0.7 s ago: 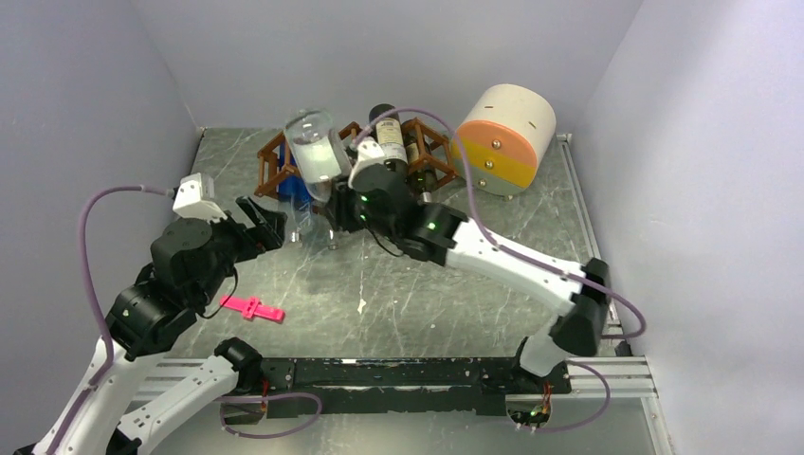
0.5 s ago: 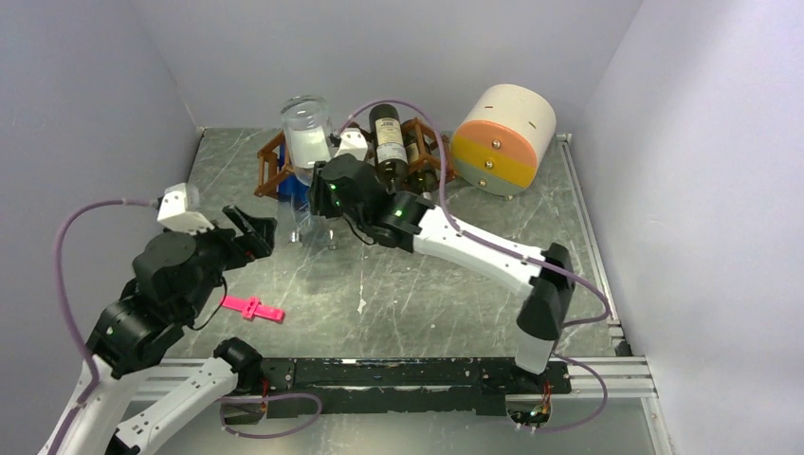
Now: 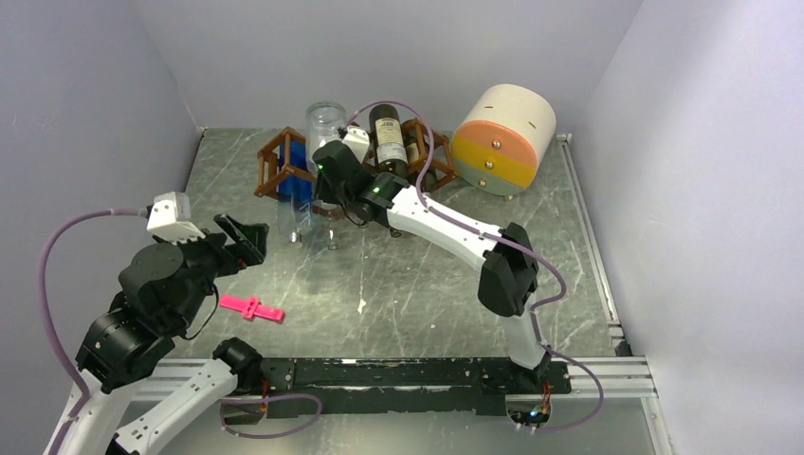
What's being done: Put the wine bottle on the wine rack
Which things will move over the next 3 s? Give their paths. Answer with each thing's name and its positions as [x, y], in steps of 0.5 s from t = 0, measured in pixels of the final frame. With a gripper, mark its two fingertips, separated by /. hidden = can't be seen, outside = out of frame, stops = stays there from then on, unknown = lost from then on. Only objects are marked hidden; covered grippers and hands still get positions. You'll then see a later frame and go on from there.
robot's left gripper: [227, 233]/[266, 224] [234, 237]/[273, 230] [241, 237]/[281, 231] [243, 236]/[283, 230] [235, 233]/[278, 231] [192, 213]/[238, 215] unknown
robot's right gripper: [316, 185]/[328, 187] [311, 190]/[323, 192] [300, 175]/[325, 182] [315, 172]/[345, 179] [387, 196]/[419, 198] [474, 205]/[511, 214] unknown

